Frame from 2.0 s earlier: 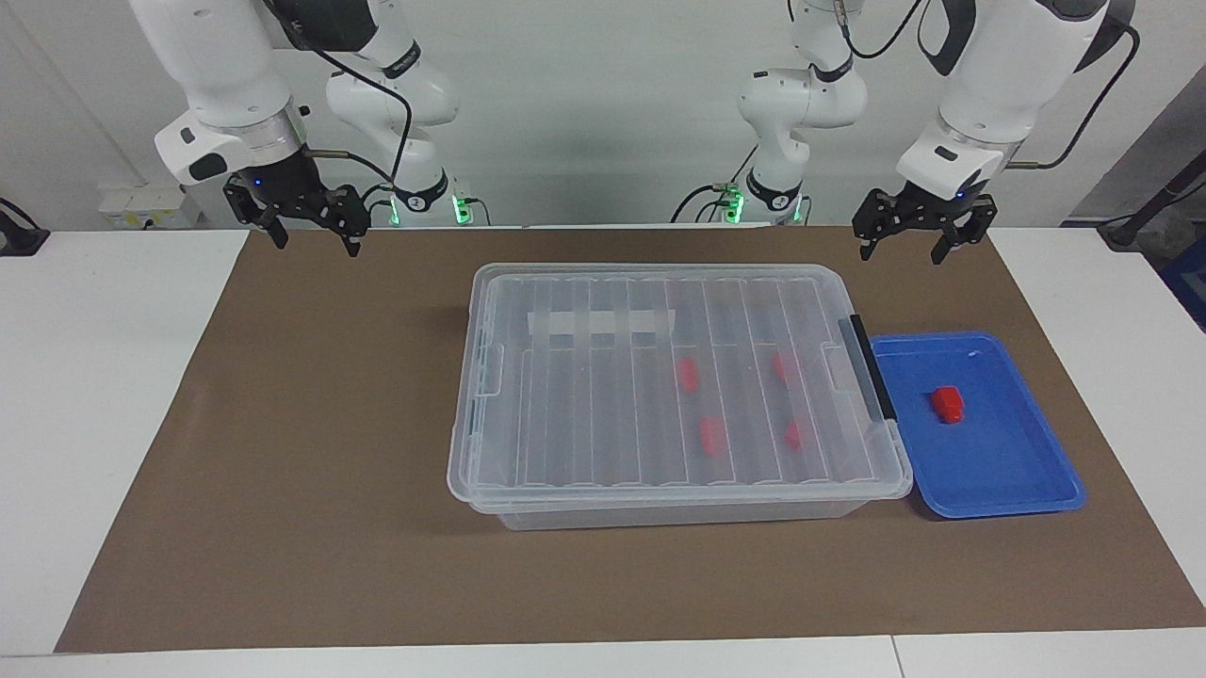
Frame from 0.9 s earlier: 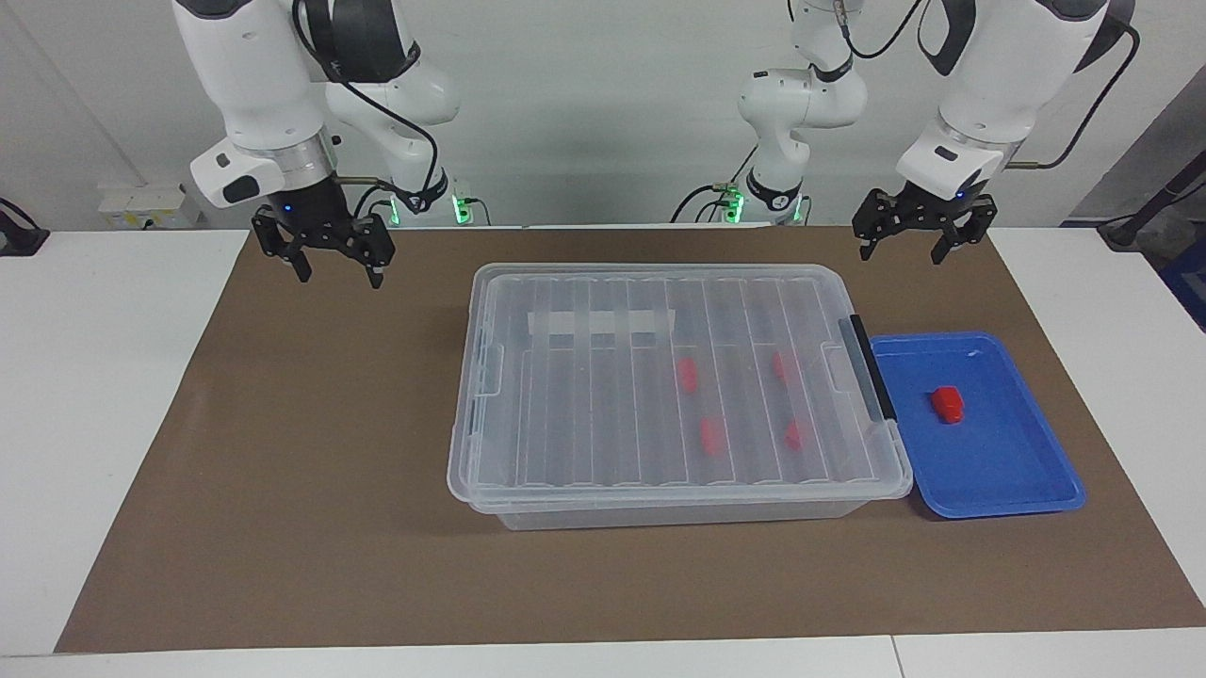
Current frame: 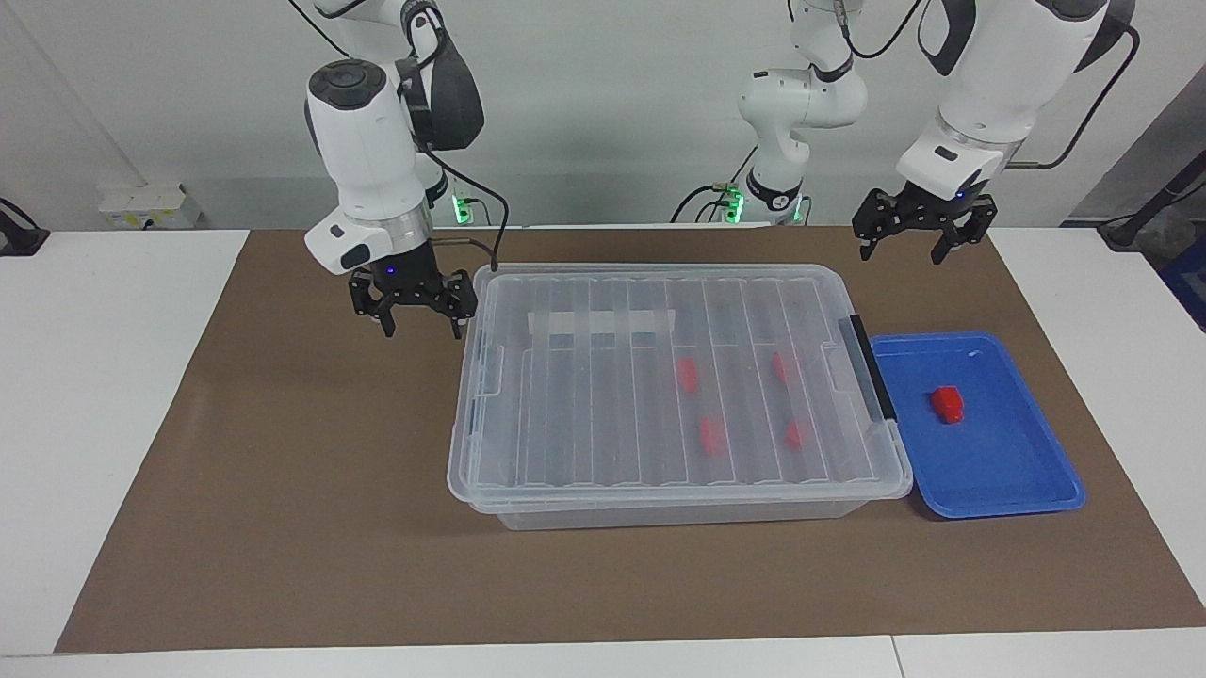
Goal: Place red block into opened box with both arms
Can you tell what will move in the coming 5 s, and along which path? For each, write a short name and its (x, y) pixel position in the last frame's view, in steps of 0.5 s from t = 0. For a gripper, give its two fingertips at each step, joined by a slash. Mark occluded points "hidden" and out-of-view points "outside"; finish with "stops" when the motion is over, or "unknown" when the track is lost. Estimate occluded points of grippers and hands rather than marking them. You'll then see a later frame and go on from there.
clear plastic lid: (673, 380) (673, 380) (673, 380) (666, 380) (644, 380) (592, 382) (560, 382) (530, 382) stops
robot's right gripper: (393, 332)/(455, 334) (418, 349)/(477, 349) (426, 343)/(483, 344) (421, 336)/(478, 337) (403, 333)/(460, 332) (349, 333)/(408, 329) (319, 336)/(378, 330) (290, 337)/(351, 330) (281, 336)/(342, 330) (273, 330)/(338, 325) (274, 292)/(339, 293)

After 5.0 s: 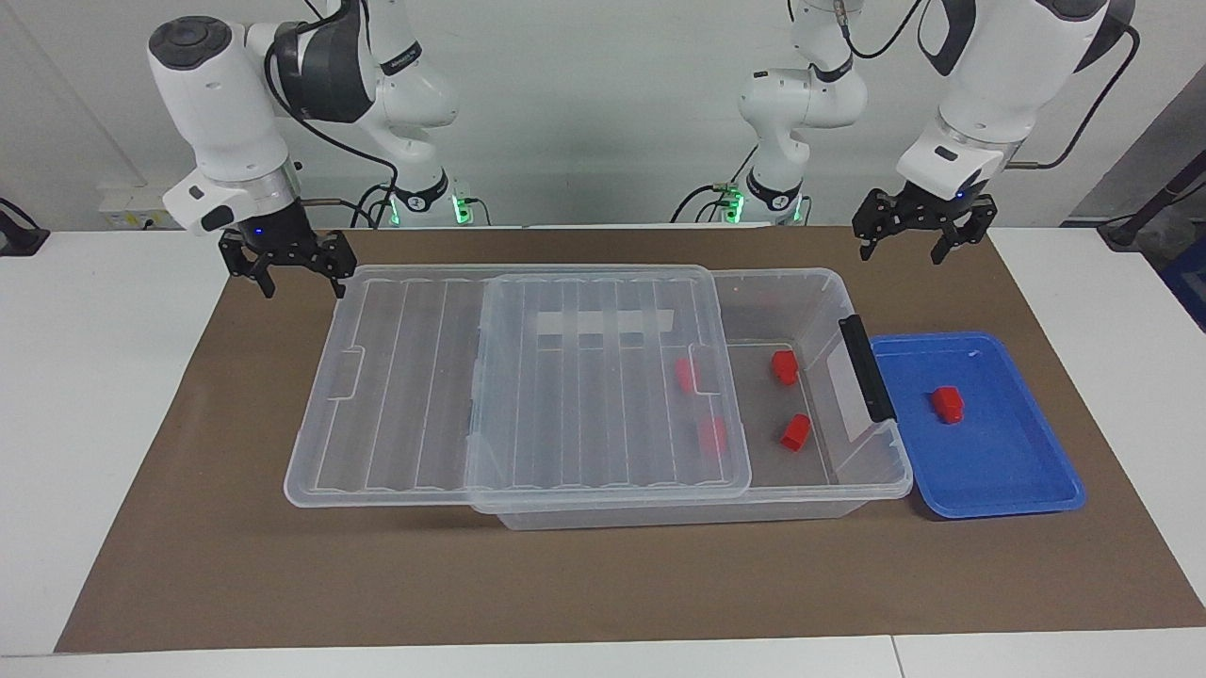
red block: (948, 403) (948, 403) (948, 403) (948, 403) (948, 403) (950, 405) (947, 403) (982, 347) (854, 325) (794, 369) (770, 369)
robot's left gripper: (869, 255)/(935, 258) (866, 253)/(931, 256) (861, 246)/(927, 249) (964, 292)/(1027, 293) (957, 387)/(1016, 389) (934, 407)/(984, 402) (935, 407)/(953, 406) (966, 352)/(985, 348) (828, 330)/(844, 318) (784, 373)/(797, 363) (755, 374)/(769, 365)
robot's right gripper: (274, 293)/(339, 294) (290, 263)/(359, 266) (303, 261)/(374, 264) (322, 263)/(390, 269) (320, 258)/(387, 265) (321, 256)/(387, 263) (317, 259)/(383, 266) (315, 257)/(382, 264) (305, 256)/(372, 263) stops

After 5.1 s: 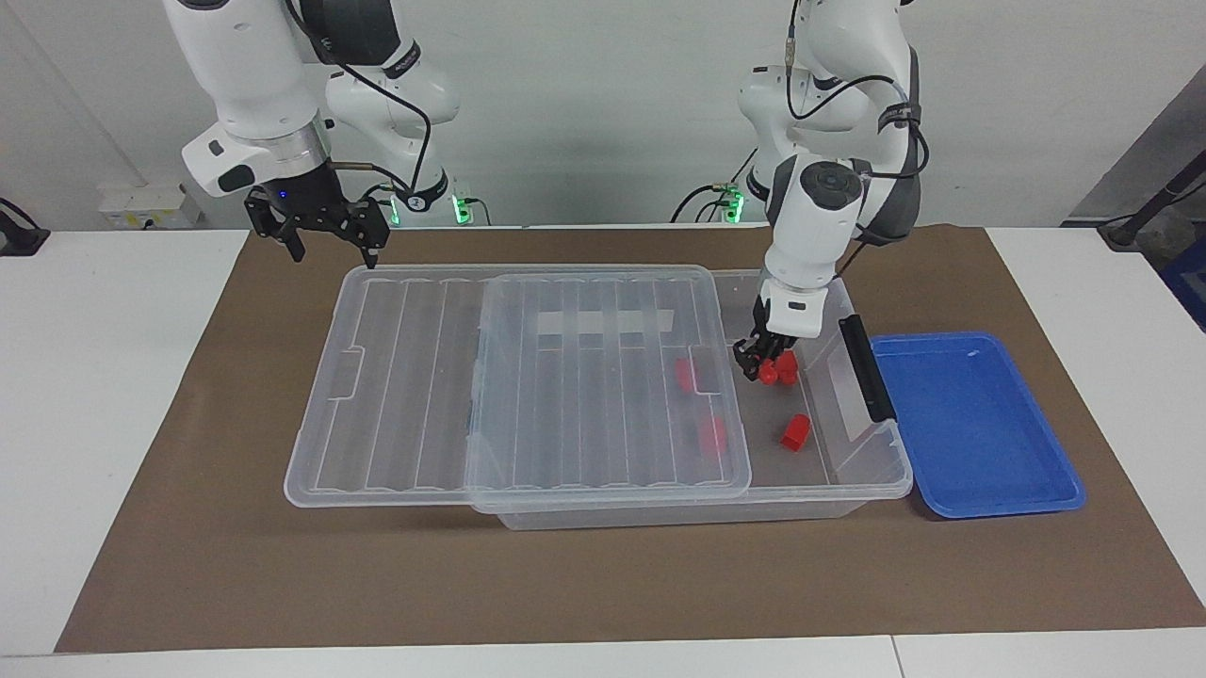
red block: (767, 369) (760, 385) (754, 394) stops
robot's left gripper: (753, 376)/(767, 367) (744, 396)/(758, 388) (740, 403)/(754, 395) (733, 403)/(763, 387) (776, 331)/(811, 310) (891, 281)/(921, 270) (967, 272)/(1002, 268) (939, 287)/(1002, 284) (930, 271)/(996, 270) (927, 272)/(992, 271) (935, 267)/(1001, 266)
robot's right gripper: (303, 256)/(370, 263) (299, 256)/(366, 264) (299, 256)/(366, 264) (299, 256)/(366, 264) (299, 256)/(366, 264) (299, 256)/(366, 264) (299, 256)/(366, 264) (297, 257)/(363, 264) (277, 300)/(300, 304) (272, 334)/(273, 335) (296, 352)/(296, 352)

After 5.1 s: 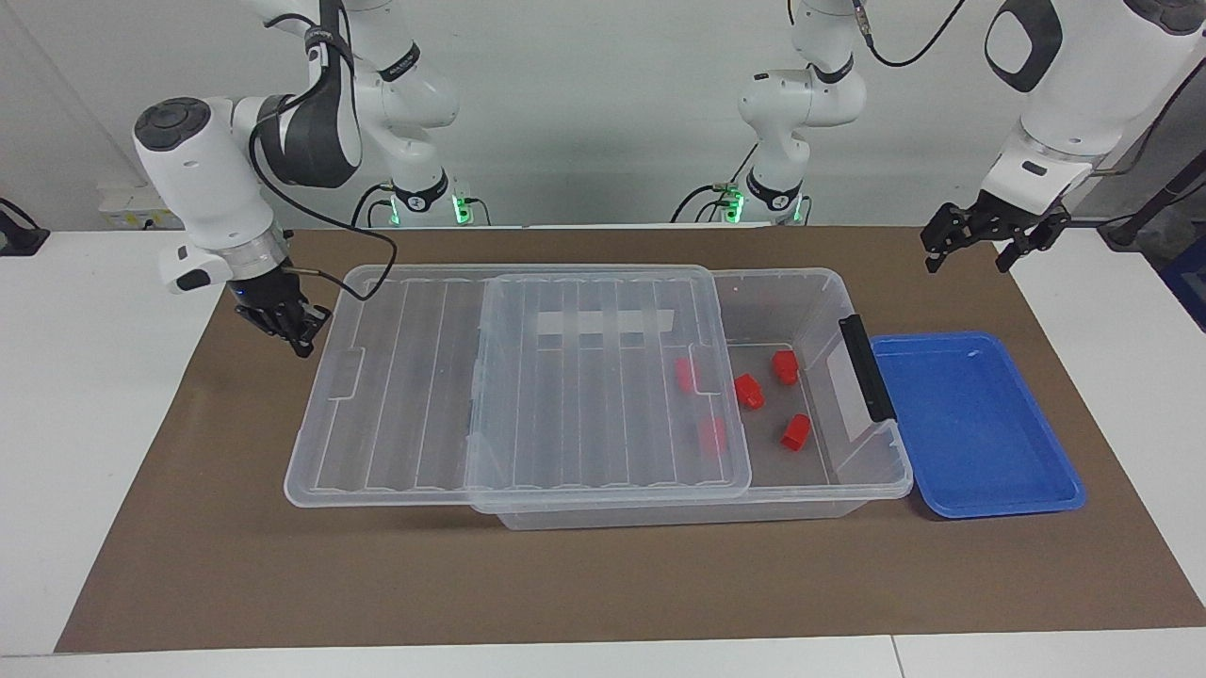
clear plastic lid: (522, 384) (540, 381) (580, 380) (635, 380) (680, 382) stops
robot's right gripper: (304, 352)/(305, 352) (335, 352)/(335, 352) (391, 347)/(392, 347) (449, 333)/(450, 333) (474, 331)/(474, 331) (472, 331)/(473, 330) (393, 308)/(431, 309) (312, 272)/(373, 280) (277, 251)/(343, 261) (271, 238)/(338, 247) (270, 238)/(337, 247)

